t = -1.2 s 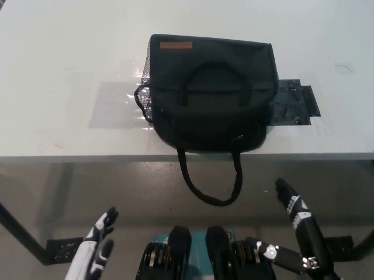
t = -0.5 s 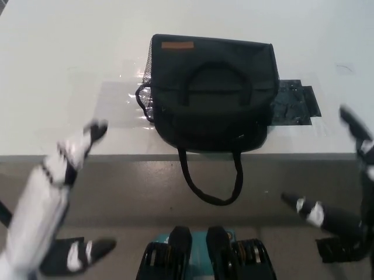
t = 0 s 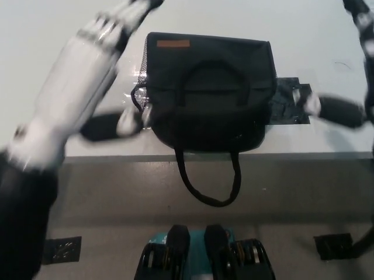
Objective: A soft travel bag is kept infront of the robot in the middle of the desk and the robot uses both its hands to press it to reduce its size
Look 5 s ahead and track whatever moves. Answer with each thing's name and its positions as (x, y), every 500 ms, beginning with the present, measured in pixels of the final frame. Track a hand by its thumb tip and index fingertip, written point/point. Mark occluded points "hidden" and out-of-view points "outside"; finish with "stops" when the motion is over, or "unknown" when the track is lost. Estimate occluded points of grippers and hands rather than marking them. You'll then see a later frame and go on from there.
black soft travel bag: (211, 92) (211, 92) (211, 92) (211, 92) (211, 92) (211, 92) (213, 99) (216, 113) (214, 122) (208, 126) (201, 119)
left robot hand: (163, 112)/(163, 0) (206, 14)/(177, 0) (212, 0)/(175, 0) (208, 2)/(171, 0) (195, 14)/(162, 1) (187, 27)/(155, 9) (198, 64)/(167, 37) (200, 107)/(171, 72) (195, 126)/(167, 89) (189, 126)/(160, 92) (182, 84)/(149, 53)
right robot hand: (285, 93)/(341, 0) (244, 21)/(296, 0) (224, 16)/(267, 0) (213, 27)/(248, 0) (215, 46)/(247, 1) (216, 67)/(243, 15) (219, 91)/(245, 45) (218, 105)/(247, 62) (213, 115)/(248, 73) (207, 119)/(244, 78) (200, 98)/(238, 48)

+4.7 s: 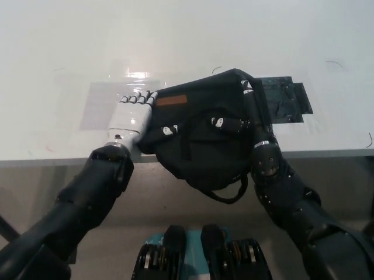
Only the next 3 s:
black soft travel bag: (206, 128) (197, 114) (198, 102) (202, 103) (204, 107) stops
left robot hand: (185, 126)/(156, 93) (179, 56)/(145, 26) (179, 16)/(144, 0) (188, 40)/(165, 1) (168, 153)/(166, 96) (132, 235)/(138, 188) (127, 254)/(131, 223)
right robot hand: (204, 120)/(242, 79) (197, 83)/(235, 27) (206, 38)/(252, 2) (235, 49)/(274, 0) (249, 170)/(268, 92) (261, 231)/(269, 184) (268, 240)/(273, 218)

